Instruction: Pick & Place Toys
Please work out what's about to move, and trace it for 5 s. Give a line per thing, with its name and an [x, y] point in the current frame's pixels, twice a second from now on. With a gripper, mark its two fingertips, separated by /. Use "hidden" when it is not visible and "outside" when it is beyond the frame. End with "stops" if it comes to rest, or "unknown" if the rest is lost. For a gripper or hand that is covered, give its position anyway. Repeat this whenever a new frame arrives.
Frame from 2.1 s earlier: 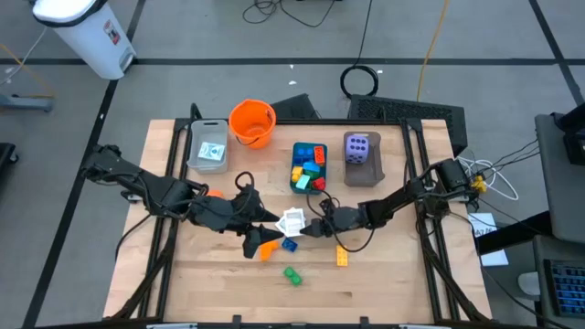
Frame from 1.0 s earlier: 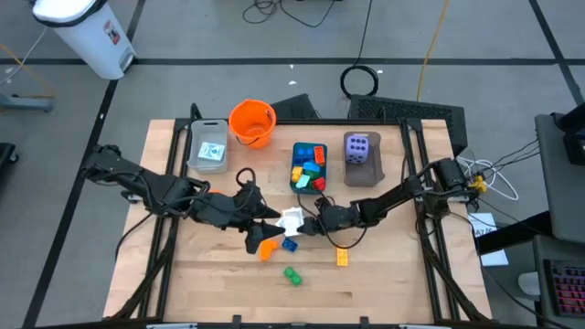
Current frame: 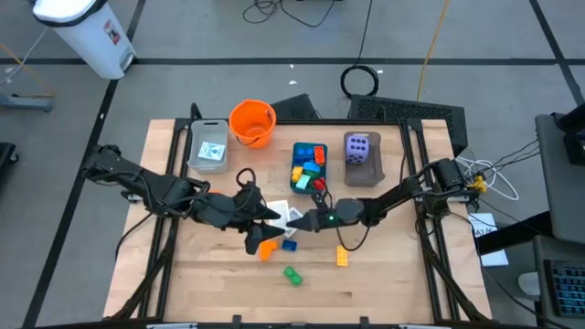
white playing card: [278, 216] [288, 187] [296, 172] [300, 169] [302, 169] [281, 145] [230, 122] [208, 129] [212, 133] [214, 136] [215, 139]
robot's left gripper: [281, 217]/[285, 231] [272, 187]/[279, 193] [277, 169]/[285, 173] [293, 168]/[301, 172] [300, 167]/[303, 169] [287, 142]/[288, 144] [221, 117]/[224, 118] [197, 128]/[202, 131] [205, 133]/[209, 135] [208, 142]/[212, 143] [211, 145]/[215, 145]
robot's right gripper: [287, 224]/[287, 225] [291, 197]/[291, 197] [307, 177]/[306, 176] [306, 179]/[305, 179] [306, 180]/[305, 179] [320, 160]/[315, 160] [323, 159]/[317, 158] [316, 160]/[314, 159] [315, 158]/[314, 157] stops

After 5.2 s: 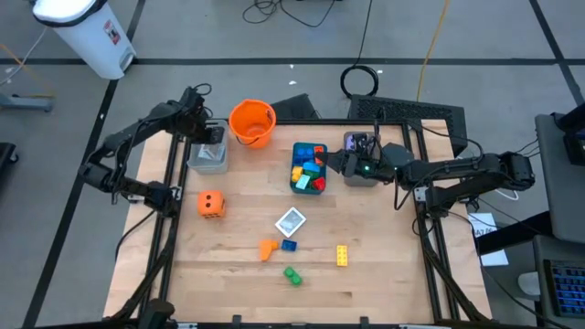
long yellow brick: [342, 256] [342, 256] [342, 256] [342, 256] [342, 256] [342, 256] [342, 256] [342, 256] [342, 256] [342, 256] [333, 241]
robot's left gripper: [210, 144]/[216, 144] [209, 134]/[219, 133] [222, 110]/[224, 111] [242, 122]/[236, 129] [247, 150]/[237, 160] [272, 193]/[264, 205] [289, 230]/[284, 241] stops
robot's right gripper: [315, 154]/[315, 153] [315, 154]/[315, 153] [317, 150]/[316, 149] [329, 148]/[324, 144] [318, 202]/[316, 190] [334, 260]/[335, 248] [337, 262]/[343, 251] [337, 254]/[346, 248] [340, 253]/[351, 249] [342, 255]/[352, 251] [334, 246]/[338, 244]

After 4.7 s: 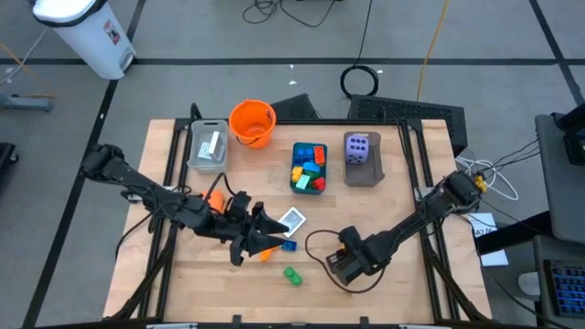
long yellow brick: [342, 256] [326, 230] [315, 183] hidden [306, 169] stops
robot's left gripper: [289, 231]/[285, 242] [288, 230]/[284, 242] [270, 207]/[265, 220] [244, 167]/[242, 180] [235, 155]/[235, 168] [236, 160]/[236, 173] [241, 175]/[238, 188] [261, 224]/[262, 235] [261, 258]/[270, 263] [247, 260]/[255, 264] [250, 254]/[257, 256]
robot's right gripper: [343, 254]/[350, 251] [320, 232]/[324, 230] [309, 176]/[312, 175] [302, 163]/[306, 162] [303, 167]/[308, 166] [283, 148]/[289, 149] [269, 165]/[267, 161] [287, 229]/[287, 219] [310, 252]/[311, 241] [319, 266]/[320, 256] [318, 268]/[319, 258]

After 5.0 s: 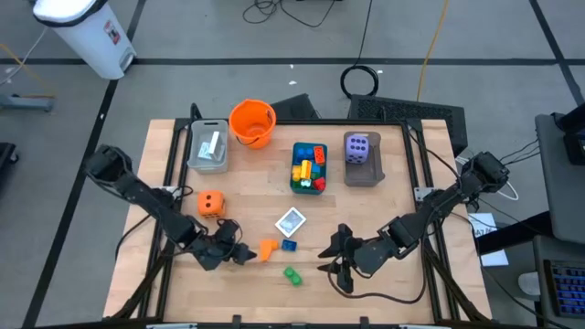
orange L-shaped brick: [268, 249] [268, 249] [269, 248] [271, 246] [273, 245] [273, 198] [238, 139] [216, 130] [258, 152] [289, 169] [296, 169]
robot's left gripper: [250, 254]/[257, 256] [257, 256]/[265, 258] [266, 255]/[273, 256] [269, 252]/[273, 252] [273, 253]/[274, 253] [275, 208]/[275, 209] [240, 143]/[241, 145] [213, 138]/[215, 139] [262, 164]/[263, 166] [285, 177]/[286, 179] [290, 176]/[291, 178]
robot's right gripper: [318, 268]/[319, 258] [318, 268]/[318, 257] [317, 268]/[318, 257] [317, 268]/[318, 258] [317, 268]/[318, 257] [314, 267]/[315, 257] [311, 265]/[312, 254] [309, 261]/[311, 251] [294, 240]/[295, 232] [295, 205]/[290, 195] [313, 170]/[314, 153]

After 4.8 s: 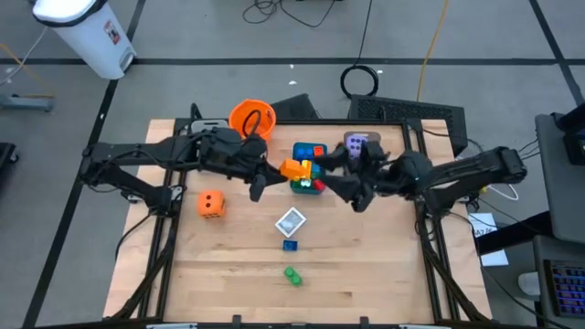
orange L-shaped brick: [292, 169] [302, 169] [305, 169] [308, 170] [313, 163] [314, 149] [312, 145] [314, 158] [316, 167] stops
robot's left gripper: [287, 177]/[287, 178] [296, 179]/[296, 180] [305, 183]/[304, 185] [304, 183]/[304, 185] [304, 183]/[303, 188] [287, 155]/[282, 163] [248, 113]/[241, 124] [234, 109]/[229, 121] [237, 111]/[232, 123] [236, 115]/[232, 127] [236, 139]/[228, 150]
robot's right gripper: [318, 176]/[311, 159] [306, 173]/[308, 156] [301, 175]/[303, 160] [302, 176]/[302, 166] [305, 172]/[305, 164] [311, 149]/[312, 141] [303, 144]/[308, 139] [309, 160]/[316, 158] [314, 163]/[321, 160] [310, 161]/[320, 158] [285, 132]/[291, 129]

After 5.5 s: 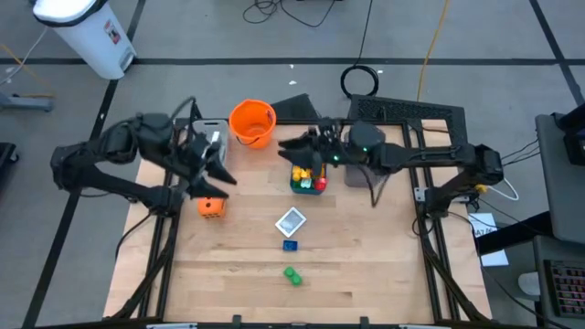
small blue brick: [290, 246] [290, 246] [290, 246] [290, 246] [290, 246] hidden hidden hidden [308, 239] [317, 228] [326, 218]
robot's left gripper: [237, 183]/[229, 196] [258, 211]/[254, 224] [281, 236]/[283, 248] [295, 245]/[295, 259] [291, 237]/[290, 250] [291, 239]/[289, 252] [291, 241]/[289, 254] [289, 242]/[287, 252] [305, 236]/[304, 246] [323, 221]/[323, 231] [325, 216]/[325, 226]
robot's right gripper: [279, 151]/[279, 143] [298, 207]/[301, 192] [328, 235]/[330, 220] [335, 244]/[336, 229] [336, 247]/[338, 232] [334, 247]/[336, 233] [333, 245]/[335, 231] [333, 245]/[335, 231] [333, 245]/[335, 231] [319, 226]/[320, 211] [325, 227]/[326, 212]

